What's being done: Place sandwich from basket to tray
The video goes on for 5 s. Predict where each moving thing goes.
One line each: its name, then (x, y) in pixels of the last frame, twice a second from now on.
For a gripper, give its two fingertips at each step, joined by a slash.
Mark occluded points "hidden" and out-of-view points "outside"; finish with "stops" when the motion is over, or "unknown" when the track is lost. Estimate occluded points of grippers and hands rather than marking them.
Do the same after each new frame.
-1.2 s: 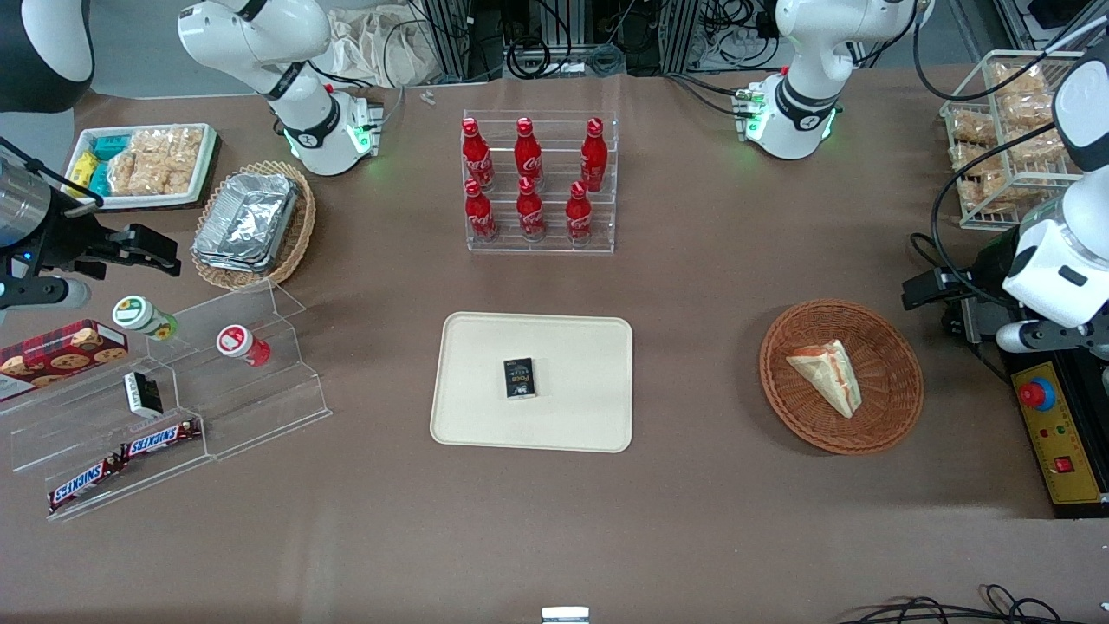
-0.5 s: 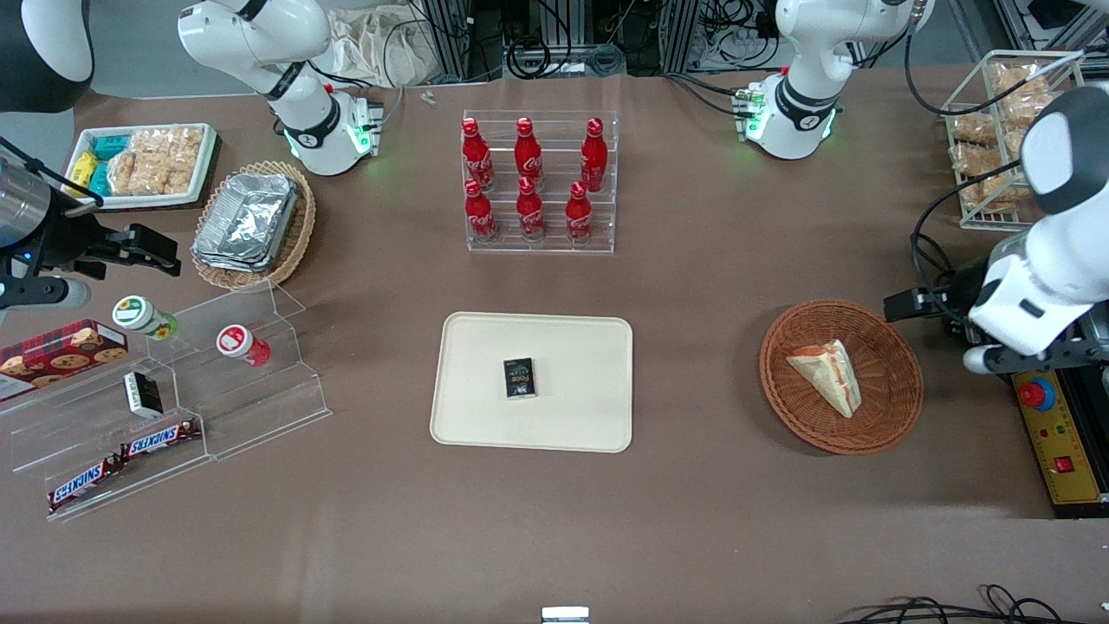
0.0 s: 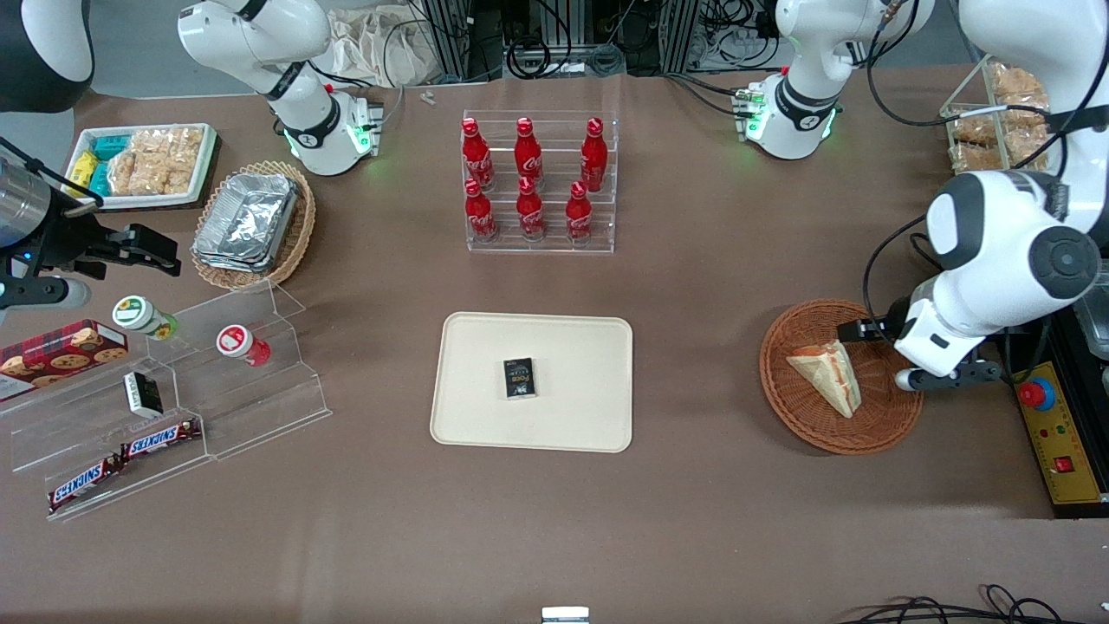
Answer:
wrapped triangular sandwich: (828, 374) (828, 374) (828, 374) (827, 364) (828, 341) (798, 325) (709, 341) (652, 361) hidden hidden (610, 367)
gripper: (845, 346)/(896, 338) (836, 369)/(875, 350) (829, 376)/(862, 355) (829, 367)/(846, 356) (838, 334)/(845, 330) (811, 305)/(820, 303) (703, 334)/(712, 334) (637, 355)/(644, 356) (614, 361)/(621, 362) (604, 362)/(632, 362) (638, 350)/(691, 346)

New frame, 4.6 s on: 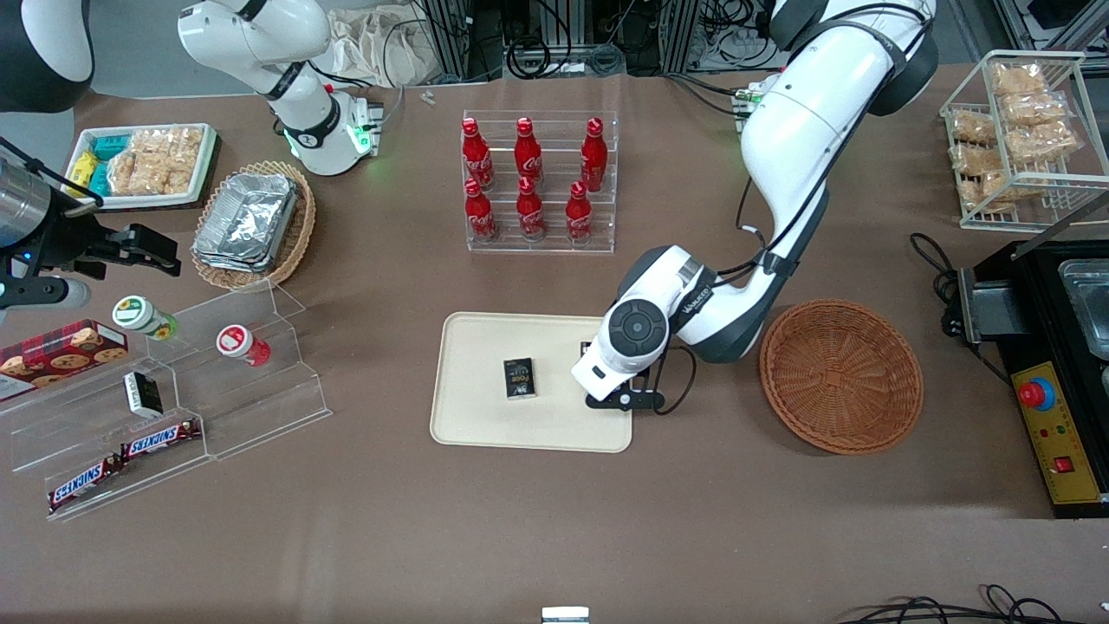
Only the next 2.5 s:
gripper: (604, 360)/(636, 360) (653, 348)/(707, 344) (810, 310)/(879, 308) (880, 287)/(954, 282) (902, 273)/(976, 268) (932, 263)/(1003, 259)

